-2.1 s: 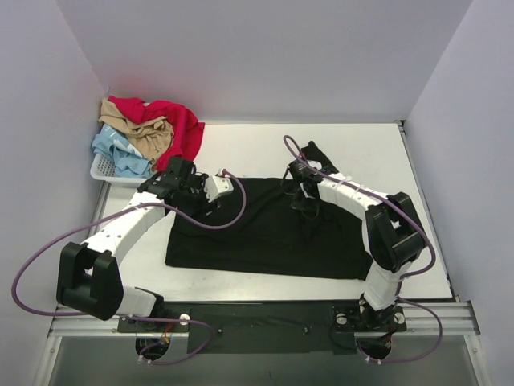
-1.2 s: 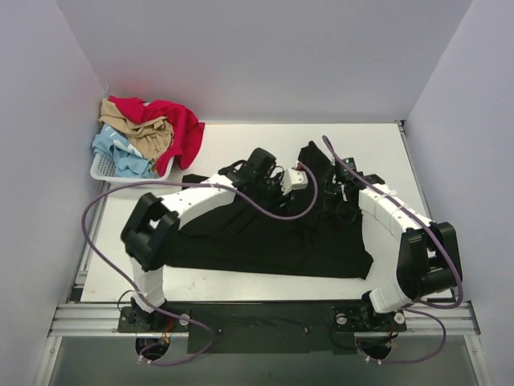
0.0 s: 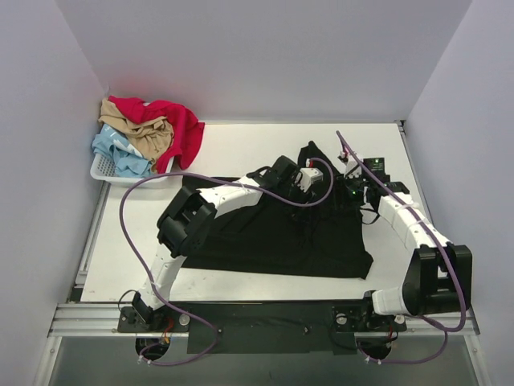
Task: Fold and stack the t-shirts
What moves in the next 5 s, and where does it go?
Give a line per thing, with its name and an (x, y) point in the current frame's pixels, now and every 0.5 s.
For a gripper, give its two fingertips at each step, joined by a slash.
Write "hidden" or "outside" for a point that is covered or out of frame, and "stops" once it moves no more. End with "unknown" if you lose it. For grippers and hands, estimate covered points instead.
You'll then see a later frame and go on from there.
robot's left gripper: (300, 210)/(309, 219) (301, 217)/(301, 217) (294, 217)/(294, 217) (292, 216)/(292, 216) (295, 218)/(295, 218) (295, 218)/(295, 218) (294, 215)/(294, 215) (291, 212)/(293, 214) (288, 198)/(291, 201) (307, 215)/(307, 215) (290, 202)/(290, 202)
robot's right gripper: (330, 204)/(338, 202) (326, 219)/(329, 214) (319, 224)/(322, 219) (315, 214)/(318, 208) (319, 206)/(325, 204) (315, 212)/(319, 211) (327, 207)/(327, 207) (331, 195)/(331, 195) (341, 183)/(342, 183) (336, 233)/(336, 233) (341, 235)/(341, 235)

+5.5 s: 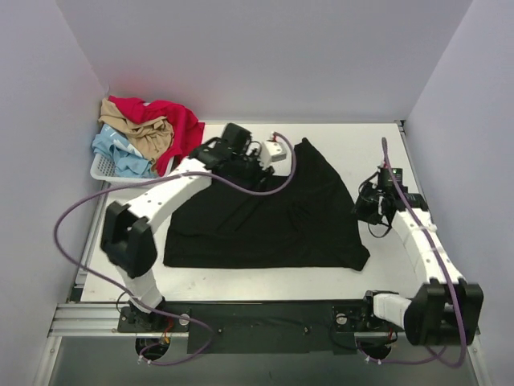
black t-shirt: (273, 216) (273, 216) (273, 216) (275, 220) (278, 227) stops
robot's left gripper: (262, 182)/(267, 191) (180, 251)/(182, 263) (172, 252)/(174, 260) (172, 255)/(172, 255) (177, 260)/(176, 274) (179, 190)/(186, 211) (190, 168)/(196, 186) (189, 179)/(191, 193) (190, 187)/(190, 187) stops
robot's right gripper: (352, 215)/(356, 217) (353, 256)/(359, 262) (357, 266)/(359, 269) (366, 265)/(366, 265) (381, 262)/(384, 272) (388, 212)/(399, 233) (333, 145)/(353, 145) (321, 168)/(328, 165) (326, 175)/(326, 175) (317, 139)/(330, 137) (309, 151)/(320, 153)

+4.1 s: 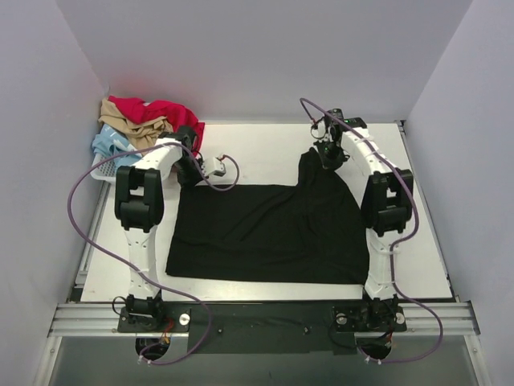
black t-shirt: (279, 228) (279, 228) (279, 228) (277, 230) (273, 237) (270, 244) stops
robot's left gripper: (190, 189)/(190, 189) (190, 186)/(190, 186) (189, 186)/(189, 186) (187, 185)/(187, 185) (178, 207)/(178, 207) (176, 208)/(176, 208) (173, 221)/(173, 221) (173, 212)/(174, 227) (268, 206)/(267, 214) (312, 228)/(311, 241) (314, 244)/(314, 244)
robot's right gripper: (326, 173)/(326, 173) (314, 138)/(328, 137) (310, 151)/(316, 152) (321, 159)/(321, 159) (341, 216)/(341, 216) (352, 238)/(352, 238) (350, 244)/(350, 244) (338, 263)/(343, 266) (348, 234)/(355, 239) (341, 231)/(349, 236) (346, 234)/(346, 234)

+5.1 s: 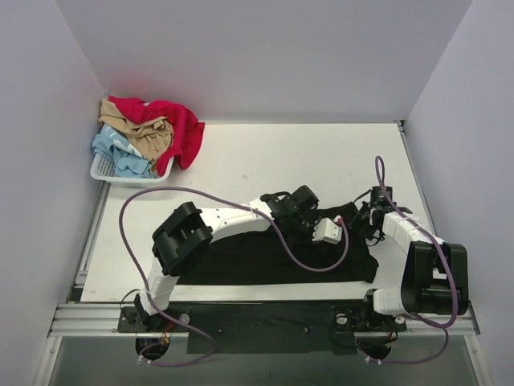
robot's left gripper: (310, 246)/(310, 246) (293, 255)/(288, 265) (314, 248)/(309, 264) (307, 265)/(307, 265) (292, 268)/(290, 271) (270, 201)/(272, 213) (221, 212)/(224, 219) (217, 211)/(220, 218) (208, 201)/(214, 213) (175, 221)/(179, 231) (180, 234)/(180, 234)
robot's right gripper: (349, 233)/(349, 233) (347, 231)/(351, 234) (350, 221)/(357, 225) (334, 264)/(334, 264) (336, 269)/(337, 270) (351, 225)/(361, 232) (347, 228)/(347, 228) (358, 235)/(358, 235) (360, 212)/(366, 216) (348, 209)/(355, 210) (357, 205)/(357, 205)

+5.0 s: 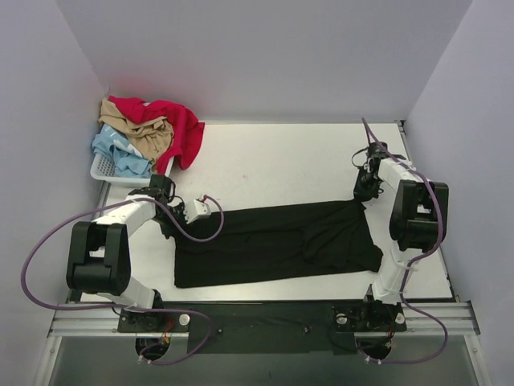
black t-shirt: (276, 242) (276, 239) (276, 237) (277, 234) (279, 229) (280, 225) (291, 217) (301, 209) stops
robot's left gripper: (180, 235)/(180, 235) (178, 238)/(180, 246) (182, 212)/(182, 212) (187, 217)/(187, 217) (211, 242)/(211, 242) (213, 245)/(213, 245) (198, 235)/(202, 244) (225, 235)/(226, 245) (245, 249)/(240, 264) (249, 263)/(240, 277) (249, 265)/(249, 266)
robot's right gripper: (357, 202)/(357, 202) (353, 186)/(360, 188) (366, 211)/(366, 211) (356, 230)/(356, 230) (351, 155)/(351, 155) (369, 187)/(377, 192) (357, 183)/(357, 183) (348, 149)/(353, 155) (327, 172)/(339, 166) (310, 278)/(309, 262) (314, 287)/(310, 274)

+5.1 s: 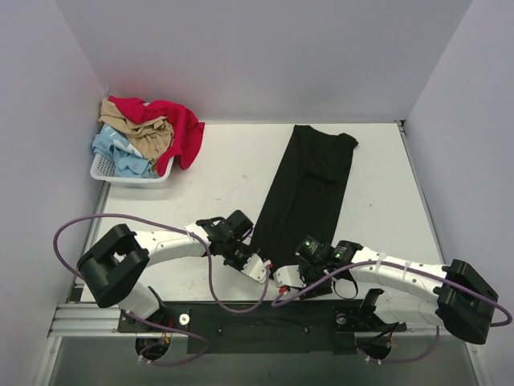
black t-shirt: (304, 207) (304, 208) (304, 206) (309, 192) (312, 183) (312, 179) stops
robot's left gripper: (249, 265)/(249, 265) (248, 266)/(248, 266) (248, 267)/(248, 267) (277, 208)/(277, 208) (290, 164)/(290, 164) (289, 160)/(289, 160) (288, 158)/(288, 158) (281, 146)/(286, 160) (271, 166)/(273, 179) (270, 195)/(266, 211) (268, 203)/(268, 203)
robot's right gripper: (313, 288)/(308, 275) (314, 290)/(307, 273) (309, 286)/(309, 286) (324, 241)/(324, 241) (339, 204)/(339, 204) (339, 195)/(339, 195) (342, 191)/(342, 191) (343, 191)/(347, 185) (356, 161)/(364, 156) (327, 193)/(334, 185) (338, 176)/(338, 176)

